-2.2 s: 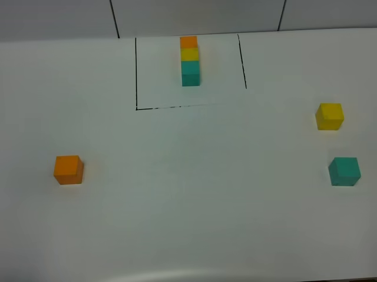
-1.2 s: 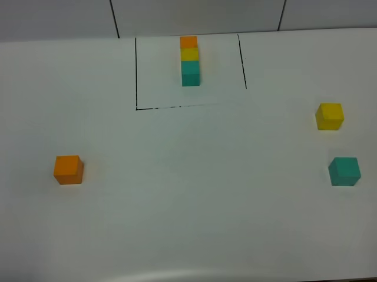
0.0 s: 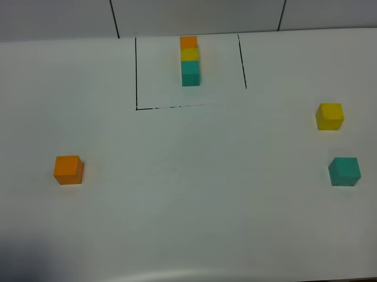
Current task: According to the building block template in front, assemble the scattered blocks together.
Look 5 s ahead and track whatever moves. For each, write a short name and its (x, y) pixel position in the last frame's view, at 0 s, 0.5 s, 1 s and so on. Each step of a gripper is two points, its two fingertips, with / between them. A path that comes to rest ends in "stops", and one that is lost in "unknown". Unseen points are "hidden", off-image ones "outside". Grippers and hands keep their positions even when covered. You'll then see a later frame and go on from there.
orange block: (69, 170) (69, 170) (69, 170) (69, 170) (70, 169) (70, 168) (105, 143) (134, 137) (161, 137) (188, 136) (189, 137)
left gripper: outside outside outside (79, 172)/(25, 171) (79, 172)/(38, 171) (78, 173)/(52, 170) (111, 151)/(96, 140) (137, 148)/(128, 131) (161, 150)/(156, 130) (185, 153)/(184, 129) (186, 151)/(185, 126)

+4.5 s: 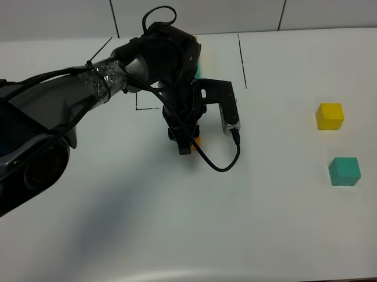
left gripper: (186, 153)/(185, 129) (186, 150)/(185, 124) (181, 128)/(172, 93) (122, 91)/(90, 67) (44, 94)/(17, 86) outside outside outside outside outside outside

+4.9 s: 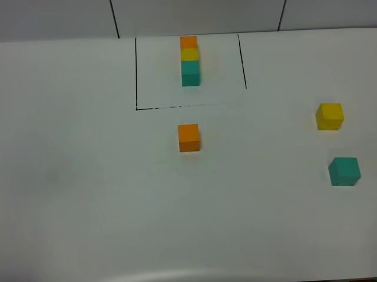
yellow block: (330, 116) (330, 116) (330, 116) (330, 116) (330, 116) (318, 120) (297, 126) (275, 131) (248, 130) (222, 131) (217, 133)
right gripper: outside outside outside (317, 109)/(371, 105) (308, 115)/(360, 111) (299, 126)/(338, 118) (292, 138)/(312, 122) (282, 147)/(287, 125) (261, 146)/(261, 124) (240, 147)/(236, 123) (234, 149)/(231, 125)

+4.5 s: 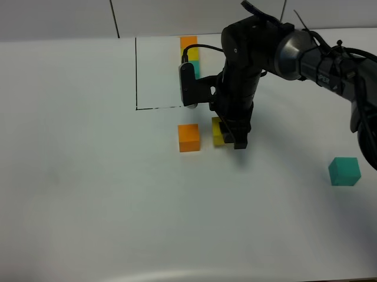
yellow block: (223, 131) (217, 133) (212, 135) (207, 137) stops
teal block: (345, 172) (345, 172) (345, 172) (345, 172) (345, 172) (345, 172) (345, 172) (346, 171) (313, 153) (272, 136) (250, 135)
right gripper: (240, 147)/(236, 123) (234, 149)/(231, 125) (228, 152)/(226, 127) (227, 154)/(227, 129) (263, 152)/(280, 131) (298, 150)/(334, 132) (322, 160)/(362, 146) (339, 178)/(366, 166) (313, 172)/(325, 151) (282, 155)/(283, 131) (263, 150)/(259, 126)

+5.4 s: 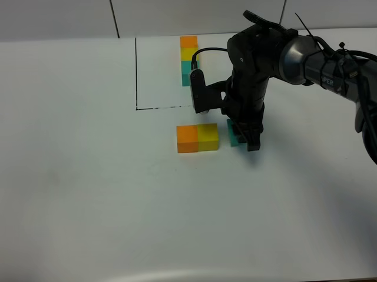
orange block: (187, 139) (187, 139) (187, 140) (187, 140) (187, 140) (187, 140) (187, 140) (187, 140) (187, 139) (186, 138) (184, 106)
yellow block: (207, 137) (207, 137) (208, 138) (208, 139) (208, 139) (208, 139) (208, 139) (208, 139) (207, 139) (206, 139) (203, 117)
teal block: (239, 132) (233, 133) (229, 135) (227, 136) (227, 136) (227, 136) (227, 136) (227, 136) (227, 137) (227, 139) (221, 128)
right gripper: (253, 149)/(249, 125) (248, 152)/(244, 127) (243, 153)/(240, 129) (240, 154)/(238, 127) (243, 151)/(243, 115) (263, 139)/(278, 106) (249, 143)/(258, 106) (234, 146)/(238, 107) (223, 152)/(224, 116) (214, 159)/(214, 130) (189, 138)/(208, 113)

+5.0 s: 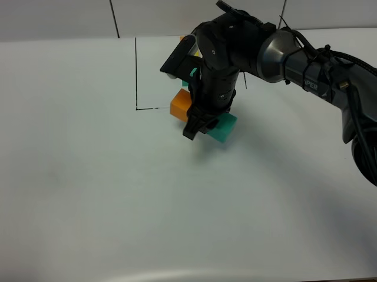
orange block: (184, 106) (190, 115) (196, 124) (198, 127) stops
yellow block: (203, 116) (201, 128) (200, 139) (200, 143) stops
teal block: (222, 127) (213, 141) (204, 155) (201, 161) stops
right gripper: (189, 137)/(207, 112) (187, 144)/(211, 128) (185, 151)/(214, 145) (187, 135)/(230, 132) (221, 94)/(279, 90) (343, 91)/(373, 84) outside outside outside outside outside

